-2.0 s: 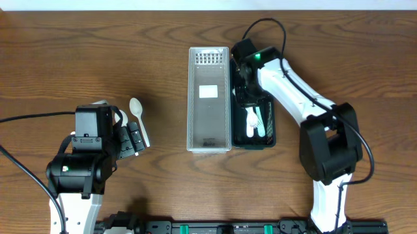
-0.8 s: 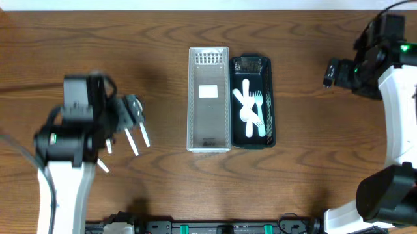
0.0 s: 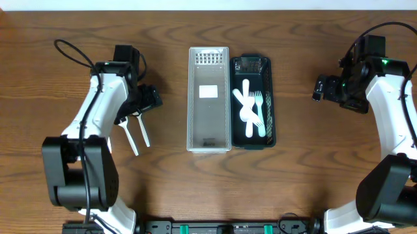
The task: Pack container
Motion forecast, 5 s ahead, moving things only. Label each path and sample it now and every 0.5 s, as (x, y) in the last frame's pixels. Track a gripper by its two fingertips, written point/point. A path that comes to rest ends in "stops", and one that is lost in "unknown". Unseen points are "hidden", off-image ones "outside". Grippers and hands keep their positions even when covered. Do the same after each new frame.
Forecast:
white plastic spoon: (139, 122) (139, 122) (139, 122) (143, 122) (148, 120) (166, 108) (186, 103) (209, 108) (209, 115) stops
robot's left gripper: (125, 117)/(154, 106) (133, 122)/(159, 111) (137, 126)/(163, 116) (145, 125)/(157, 120) (151, 122)/(152, 122) (153, 125)/(154, 124) (212, 100)/(213, 101) (209, 108)/(212, 108) (184, 102)/(203, 104) (87, 113)/(112, 97) (111, 131)/(134, 119)

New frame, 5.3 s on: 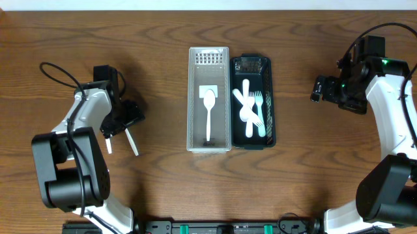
white plastic spoon: (126, 132) (127, 132) (128, 131) (141, 115) (154, 99) (209, 103) (211, 121) (214, 124) stops
robot's left gripper: (116, 131)/(138, 120) (119, 131)/(139, 121) (127, 130)/(133, 127) (129, 129)/(130, 129) (151, 95)/(152, 95) (211, 95)/(212, 95) (202, 106)/(218, 109) (102, 91)/(133, 84) (74, 111)/(99, 97) (95, 127)/(118, 117) (99, 132)/(121, 122)

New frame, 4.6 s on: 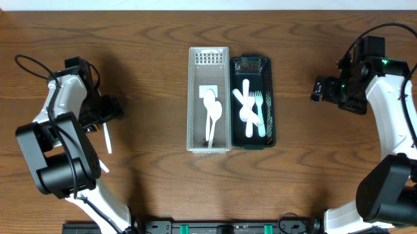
white plastic spoon: (104, 127) (104, 127) (104, 127) (106, 127) (108, 127) (139, 123) (189, 116) (214, 118) (220, 124) stops
robot's left gripper: (96, 129)/(119, 118) (99, 132)/(121, 122) (99, 133)/(122, 124) (107, 132)/(115, 128) (109, 131)/(112, 130) (112, 131)/(113, 131) (174, 102)/(175, 102) (216, 117)/(217, 117) (208, 110)/(221, 113) (74, 112)/(98, 96) (58, 150)/(77, 124)

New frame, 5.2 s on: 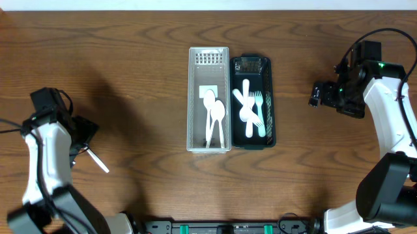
white plastic spoon: (89, 151) (89, 151) (89, 151) (93, 150) (99, 146) (120, 143) (181, 115) (201, 118) (202, 121) stops
robot's left gripper: (71, 157)/(88, 133) (84, 159)/(102, 138) (87, 153)/(104, 135) (91, 148)/(99, 139) (94, 144)/(95, 143) (115, 138)/(115, 138) (186, 97)/(187, 97) (205, 112)/(206, 112) (194, 104)/(207, 106) (120, 70)/(157, 63) (98, 70)/(135, 62)
robot's right gripper: (310, 101)/(341, 110) (310, 102)/(341, 110) (310, 102)/(341, 110) (310, 102)/(341, 111) (310, 102)/(341, 111) (310, 102)/(341, 111) (310, 102)/(340, 111) (309, 102)/(340, 111) (309, 102)/(339, 111) (288, 77)/(319, 79) (299, 68)/(332, 68)

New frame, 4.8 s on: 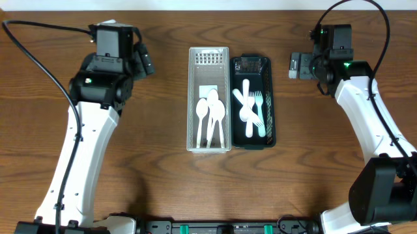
robot's left gripper: (101, 65)/(138, 55) (90, 92)/(128, 82) (89, 154)/(125, 143) (92, 164)/(127, 154) (92, 164)/(127, 154) (92, 164)/(127, 154) (92, 164)/(127, 154) (92, 164)/(128, 154) (92, 164)/(128, 154) (92, 164)/(128, 155) (115, 132)/(150, 135)
robot's right gripper: (294, 62)/(326, 63) (315, 69)/(354, 70) (304, 144)/(339, 145) (298, 155)/(332, 154) (298, 155)/(332, 154) (304, 145)/(340, 144) (299, 132)/(335, 128) stops

